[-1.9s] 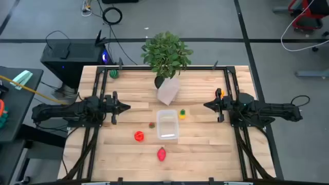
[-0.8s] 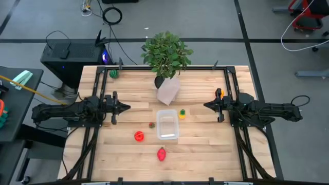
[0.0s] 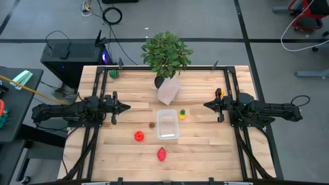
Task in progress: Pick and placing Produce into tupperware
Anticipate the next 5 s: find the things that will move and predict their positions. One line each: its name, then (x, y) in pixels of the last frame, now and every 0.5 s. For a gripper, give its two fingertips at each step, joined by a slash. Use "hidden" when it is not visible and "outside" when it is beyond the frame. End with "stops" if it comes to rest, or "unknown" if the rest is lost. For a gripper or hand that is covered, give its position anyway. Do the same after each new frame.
robot's left gripper: (131, 107)/(131, 108) (131, 107)/(131, 108) (131, 107)/(131, 108) (131, 106)/(131, 107) (124, 92)/(124, 93) (107, 84)/(107, 84) (101, 80)/(101, 81) (103, 69)/(104, 70) (96, 51)/(98, 51) (83, 43)/(86, 43) (90, 66)/(95, 66)
robot's right gripper: (203, 104)/(203, 104) (203, 104)/(203, 104) (203, 104)/(203, 104) (203, 104)/(203, 104) (203, 104)/(203, 104) (206, 101)/(206, 100) (223, 90)/(223, 90) (241, 63)/(240, 62) (227, 55)/(228, 55) (225, 53)/(226, 52) (219, 54)/(219, 54)

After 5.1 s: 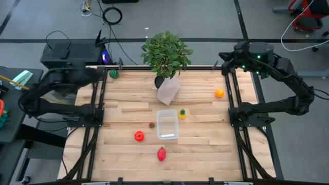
robot's left gripper: (92, 69)/(97, 69) (105, 64)/(110, 65) (115, 66)/(121, 66) (119, 67)/(124, 66) (119, 81)/(121, 79) (114, 82)/(117, 81) (117, 80)/(119, 79) (120, 71)/(122, 70) (115, 71)/(121, 68) (116, 75)/(125, 72) (111, 79)/(121, 77)
robot's right gripper: (218, 54)/(219, 54) (219, 56)/(219, 55) (218, 58)/(218, 58) (217, 60)/(218, 59) (218, 62)/(219, 62) (217, 63)/(218, 63) stops

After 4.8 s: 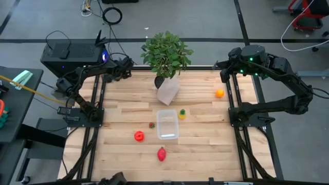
robot's left gripper: (112, 80)/(121, 77) (111, 78)/(120, 75) (110, 77)/(120, 72) (108, 76)/(119, 71) (110, 78)/(121, 74) (109, 76)/(118, 71) (111, 75)/(120, 70) (111, 76)/(120, 70) (112, 76)/(120, 70) (112, 75)/(118, 71) (116, 76)/(122, 74)

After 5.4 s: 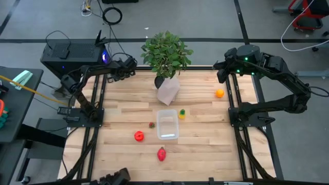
robot's left gripper: (119, 77)/(124, 75) (112, 71)/(122, 69) (111, 74)/(122, 71) (111, 75)/(122, 71) (112, 76)/(123, 72) (111, 76)/(121, 71) (113, 76)/(121, 72) (114, 76)/(122, 72) (120, 80)/(129, 79) (127, 89)/(136, 88) (132, 94)/(141, 93)

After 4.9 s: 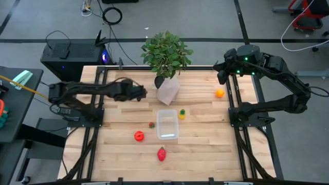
green striped toy watermelon: hidden (152, 100) (159, 107) (167, 109) (215, 126) (236, 161) (238, 175) stops
robot's left gripper: (130, 93)/(139, 92) (148, 102)/(155, 102) (159, 111)/(163, 113) (164, 112)/(167, 116) (163, 112)/(166, 119) (168, 116)/(171, 124) (167, 116)/(170, 123) (167, 116)/(170, 123) (166, 116)/(170, 123) (174, 110)/(177, 118) (191, 107)/(190, 111)
robot's right gripper: (213, 68)/(214, 67) (213, 68)/(214, 67) (213, 68)/(214, 67) (212, 68)/(213, 67) (214, 73)/(215, 72) (228, 93)/(228, 92) (225, 99)/(226, 98) (224, 98)/(225, 98) (223, 98)/(224, 98) (202, 98)/(203, 97) (203, 98)/(204, 97)

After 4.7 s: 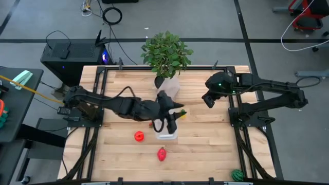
robot's left gripper: (183, 105)/(186, 111) (178, 97)/(177, 100) (125, 82)/(124, 83) (135, 85)/(135, 85) (147, 113)/(147, 114) (129, 122)/(129, 123) (132, 134)/(132, 136) (137, 129)/(139, 139) (138, 127)/(141, 140) (139, 128)/(142, 141) (139, 131)/(142, 144)
robot's right gripper: (202, 98)/(203, 97) (205, 98)/(206, 97) (207, 97)/(208, 96) (209, 98)/(209, 97) (209, 96)/(209, 95) stops

